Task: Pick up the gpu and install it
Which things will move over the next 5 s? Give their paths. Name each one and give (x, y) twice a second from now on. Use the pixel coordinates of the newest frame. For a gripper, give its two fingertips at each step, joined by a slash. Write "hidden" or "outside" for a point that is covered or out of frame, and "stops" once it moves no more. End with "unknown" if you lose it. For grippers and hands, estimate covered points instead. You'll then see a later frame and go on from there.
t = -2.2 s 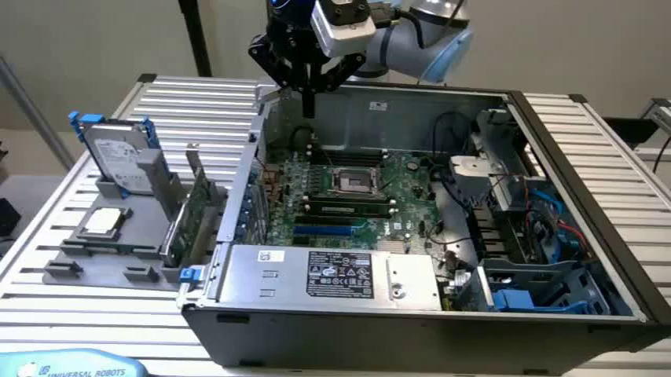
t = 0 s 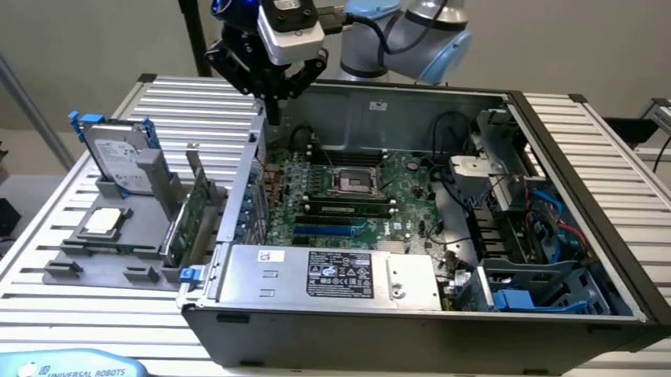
gripper: (276, 123)/(276, 123) (257, 126)/(257, 126) (238, 128)/(238, 128) (219, 129)/(219, 129) (200, 130)/(200, 130) (182, 134)/(182, 134) (165, 138)/(164, 138) (161, 139)/(160, 139) stops

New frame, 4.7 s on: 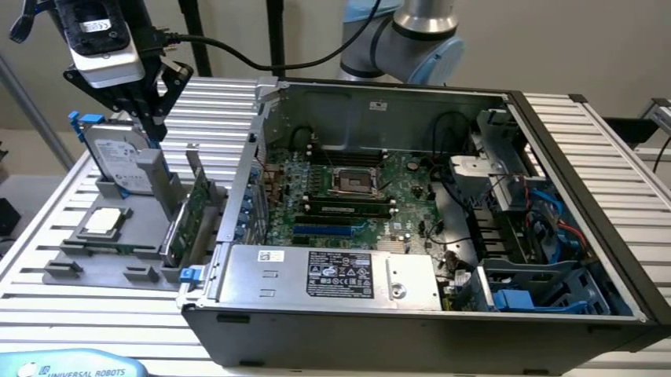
gripper: (161, 139)/(160, 139) (165, 140)/(156, 139) (173, 139)/(147, 138) (177, 144)/(147, 142) (179, 150)/(149, 148) (181, 155)/(151, 153) (183, 161)/(154, 159) (185, 166)/(156, 164) (187, 171)/(158, 169) (189, 176)/(160, 174) (190, 180)/(163, 179)

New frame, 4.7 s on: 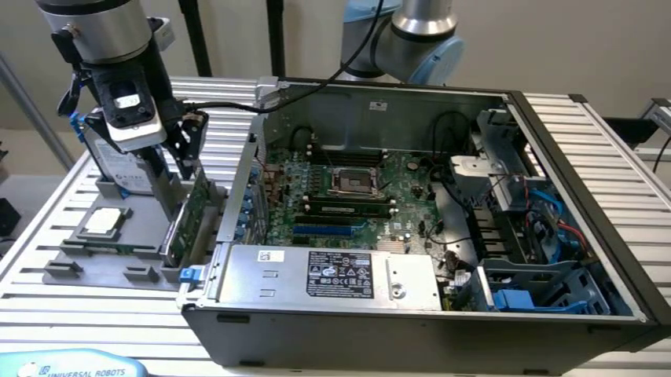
gripper: (189, 178)/(161, 176) (191, 182)/(163, 181) (192, 188)/(165, 186) (193, 194)/(166, 192) (194, 200)/(167, 198) (195, 206)/(169, 204) (196, 211)/(170, 209) (197, 215)/(171, 213) stops

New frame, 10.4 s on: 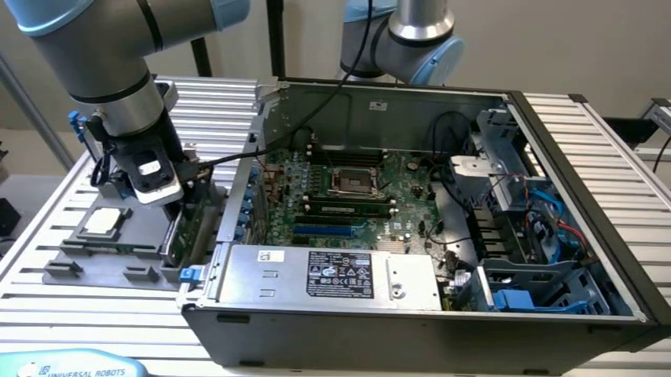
green graphics card: (187, 216) (187, 216) (187, 217) (187, 217) (186, 214) (184, 210) (181, 205) (178, 199) (175, 192) (172, 185) (169, 177)
gripper: (191, 218)/(180, 218) (191, 217)/(179, 218) (191, 217)/(179, 218) (191, 217)/(179, 218) (190, 216)/(179, 216) (189, 213)/(177, 213) (187, 208)/(176, 209) (185, 201)/(173, 202) (181, 191)/(168, 191) (177, 179)/(164, 180) (175, 167)/(162, 167)

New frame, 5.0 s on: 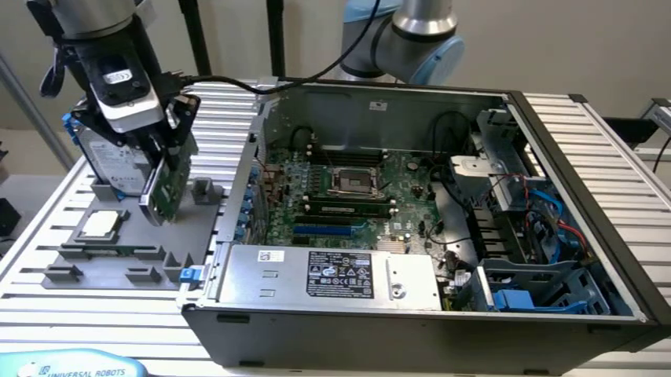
green graphics card: (169, 177) (170, 167) (177, 155) (186, 144) (199, 135) (212, 126) (224, 117) (241, 117) (259, 117) (282, 120) (305, 124)
gripper: (175, 167)/(162, 167) (177, 153)/(163, 154) (184, 139)/(170, 139) (193, 124)/(178, 124) (204, 112)/(188, 111) (219, 103)/(203, 102) (236, 99)/(220, 98) (256, 100)/(239, 99) (275, 100)/(259, 99) (295, 102)/(279, 101) (315, 106)/(300, 105)

